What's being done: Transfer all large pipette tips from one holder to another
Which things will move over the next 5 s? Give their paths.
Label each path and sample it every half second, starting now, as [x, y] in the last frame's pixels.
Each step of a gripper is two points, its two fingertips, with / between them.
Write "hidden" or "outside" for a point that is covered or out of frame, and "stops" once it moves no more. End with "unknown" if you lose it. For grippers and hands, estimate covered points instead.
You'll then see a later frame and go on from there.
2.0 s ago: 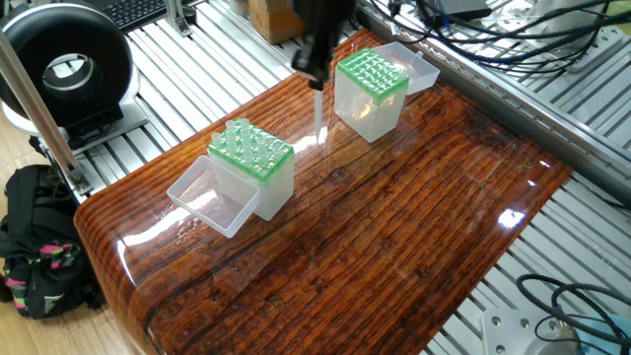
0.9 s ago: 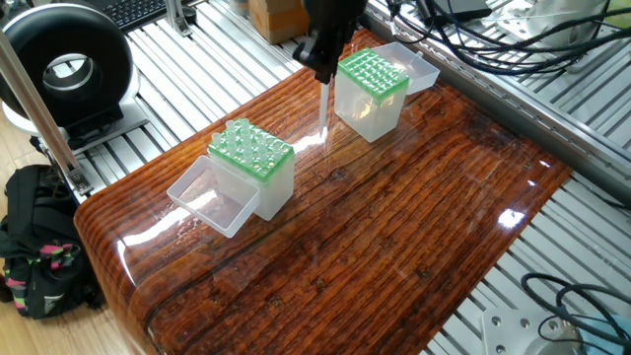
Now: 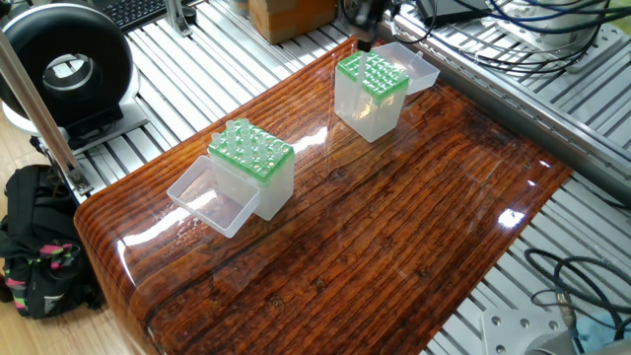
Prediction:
large clear pipette tip: [360, 77] [360, 77] [360, 77] [360, 77] [373, 76] [400, 50] stops
gripper: [365, 49]/[365, 48] [376, 49]/[376, 49] [376, 49]/[377, 49] [381, 45]/[381, 45] [391, 36]/[391, 35] [405, 26]/[405, 25] [408, 17]/[408, 17] [404, 15]/[404, 14] [403, 22]/[403, 22] [405, 27]/[405, 27] [407, 29]/[407, 29]

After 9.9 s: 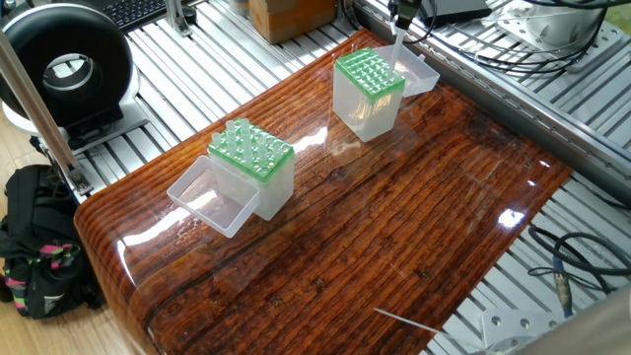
gripper: [399, 29]/[399, 28] [399, 32]/[399, 31] [397, 34]/[398, 34] [398, 38]/[398, 37] [392, 34]/[392, 33] [383, 28]/[383, 28] [383, 22]/[384, 22] [385, 5]/[386, 5] [384, 3]/[385, 3] [387, 13]/[387, 13] [388, 18]/[388, 17]

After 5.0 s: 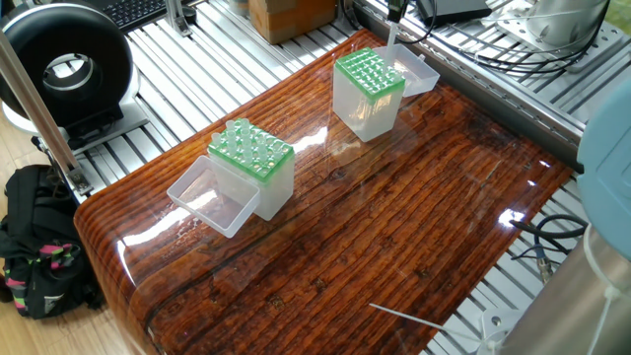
gripper: [391, 22]/[391, 22] [391, 23]/[392, 23] [390, 24]/[390, 24] [386, 28]/[387, 28] [382, 32]/[384, 29] [379, 35]/[383, 29] [377, 37]/[384, 27] [377, 37]/[383, 27] [369, 37]/[376, 28] [338, 51]/[347, 41] [322, 63]/[331, 54]

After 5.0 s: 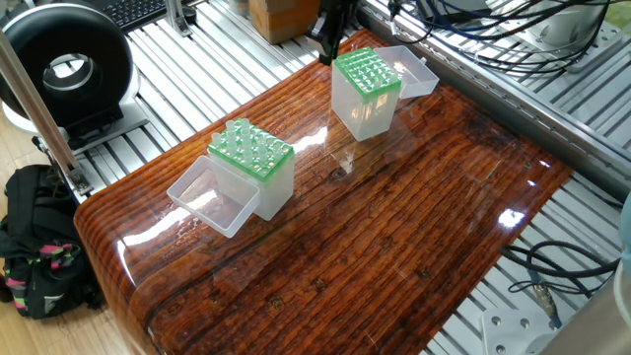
gripper: [322, 65]/[329, 58] [325, 65]/[329, 55] [301, 74]/[307, 63] [269, 106]/[276, 95] [272, 113]/[280, 104] [283, 116]/[291, 105] [292, 139]/[300, 127] [281, 144]/[290, 131] [276, 148]/[285, 136] stops

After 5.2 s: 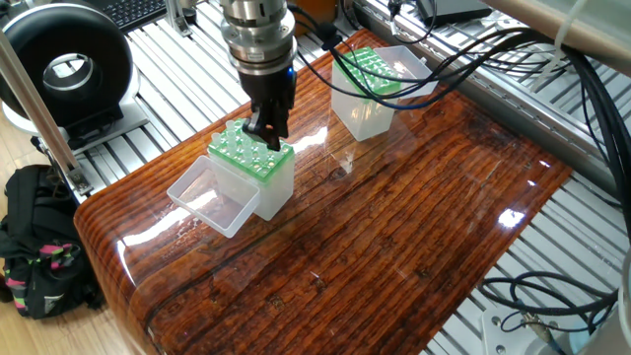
gripper: [273, 149]/[281, 135] [270, 147]/[279, 132] [270, 146]/[279, 131] [274, 153]/[283, 138] [277, 161]/[286, 146] [275, 160]/[284, 145] [272, 160]/[280, 145] stops

